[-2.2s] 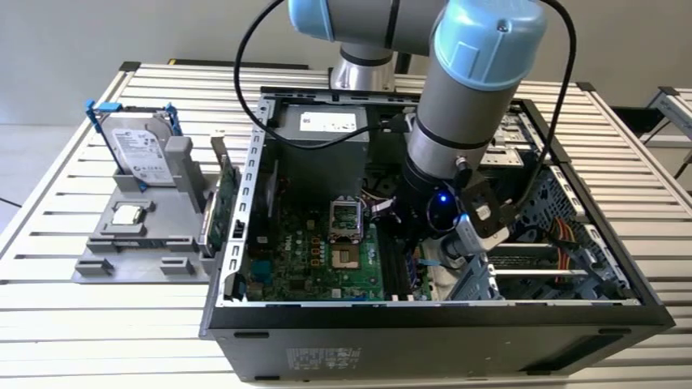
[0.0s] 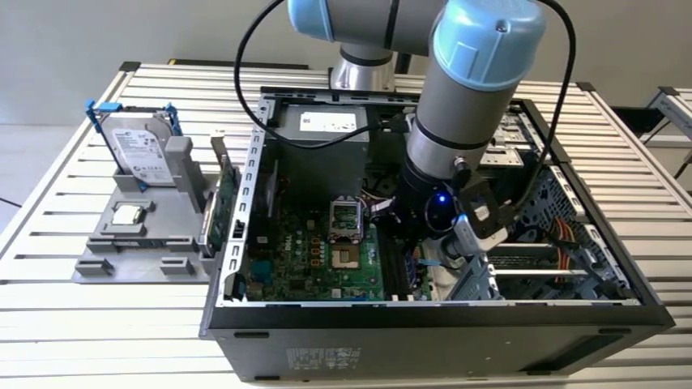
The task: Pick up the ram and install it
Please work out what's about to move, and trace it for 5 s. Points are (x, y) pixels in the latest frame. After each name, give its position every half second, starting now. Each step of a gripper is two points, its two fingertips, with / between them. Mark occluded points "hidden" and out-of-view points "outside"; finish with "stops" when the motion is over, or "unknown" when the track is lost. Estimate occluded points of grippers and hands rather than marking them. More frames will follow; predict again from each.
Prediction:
gripper: (406, 249)/(406, 249) (406, 249)/(406, 249) (405, 250)/(405, 250) (405, 251)/(405, 251) (405, 251)/(405, 251) (432, 247)/(381, 246) (436, 247)/(377, 246) (436, 247)/(377, 245) (438, 243)/(378, 242) (441, 238)/(380, 237) (443, 234)/(381, 232)

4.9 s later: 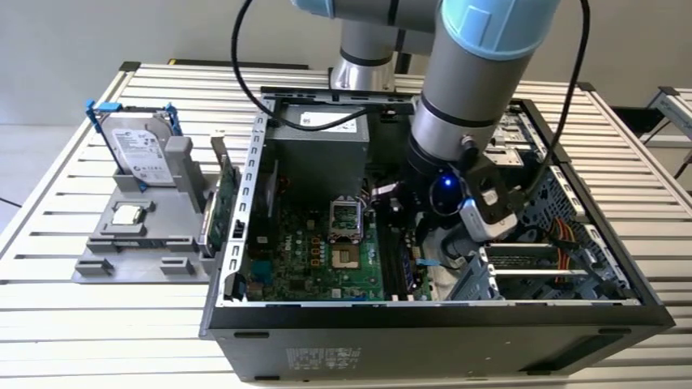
gripper: (442, 234)/(381, 233) (444, 232)/(381, 230) (445, 229)/(382, 227) (447, 226)/(383, 224) (447, 226)/(383, 224) (413, 231)/(413, 231) stops

